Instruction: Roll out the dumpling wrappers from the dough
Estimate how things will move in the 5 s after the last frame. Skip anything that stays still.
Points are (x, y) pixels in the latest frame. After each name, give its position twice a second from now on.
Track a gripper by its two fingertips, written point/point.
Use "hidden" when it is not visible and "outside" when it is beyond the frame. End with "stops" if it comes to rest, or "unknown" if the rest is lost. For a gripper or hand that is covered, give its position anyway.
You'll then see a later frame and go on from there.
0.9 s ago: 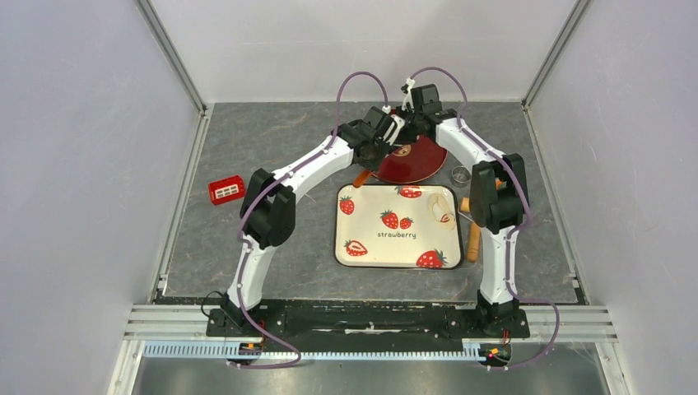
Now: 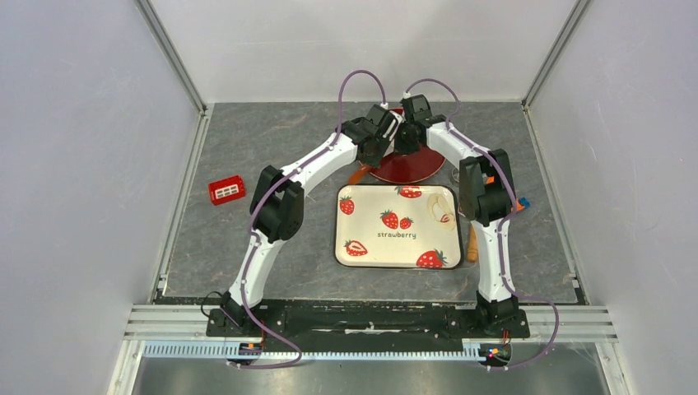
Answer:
metal spatula with wooden handle: (373, 161) hidden (363, 152) (363, 152) (363, 152) (367, 152) (371, 152) (370, 149) (370, 145) (372, 143) (374, 141)
round red plate: (405, 147) (403, 146) (402, 146) (402, 146) (402, 146) (403, 146) (404, 145) (399, 142) (394, 140) stops
robot's left gripper: (372, 162)/(373, 162) (371, 161)/(371, 161) (342, 140)/(354, 147) (349, 148)/(360, 156) (346, 160)/(354, 166) (354, 166)/(358, 170) (356, 163)/(361, 167) (353, 156)/(358, 160) (347, 149)/(352, 153) (346, 149)/(350, 155) (354, 138)/(359, 143)
robot's right gripper: (395, 153)/(396, 153) (396, 153)/(396, 153) (396, 150)/(396, 150) (391, 144)/(391, 144) (387, 148)/(387, 148) (389, 147)/(389, 148) (395, 147)/(395, 147) (396, 145)/(396, 145) (397, 148)/(397, 148) (397, 149)/(397, 149) (401, 135)/(401, 135)

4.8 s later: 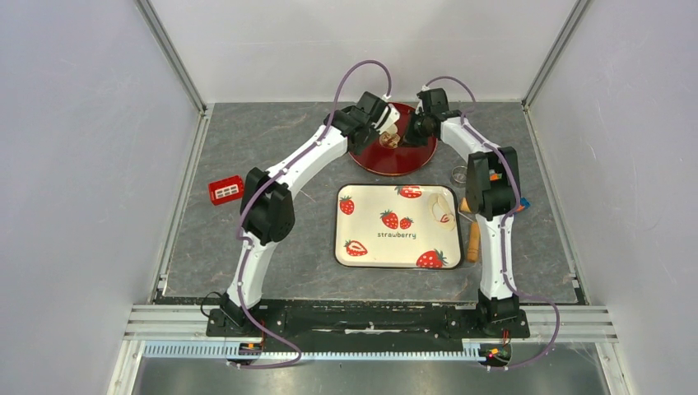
metal spatula with wooden handle: (373, 141) (375, 141) (376, 141) (376, 141) (376, 141) (373, 143) (358, 149) (336, 163) (313, 197) stops
robot's left gripper: (350, 141)/(355, 146) (355, 149)/(359, 154) (355, 150)/(359, 155) (355, 150)/(360, 155) (355, 150)/(360, 155) (352, 153)/(357, 158) (343, 166)/(348, 170) (313, 169)/(320, 170) (296, 208)/(311, 209) (278, 191)/(300, 188) (253, 199)/(276, 197)
robot's right gripper: (400, 144)/(400, 144) (396, 129)/(396, 129) (385, 140)/(385, 140) (389, 139)/(389, 139) (390, 141)/(390, 141) (392, 142)/(392, 142) (388, 146)/(397, 150) (397, 146)/(419, 151) (421, 190)/(450, 193) (449, 180)/(482, 181) (471, 210)/(504, 215)

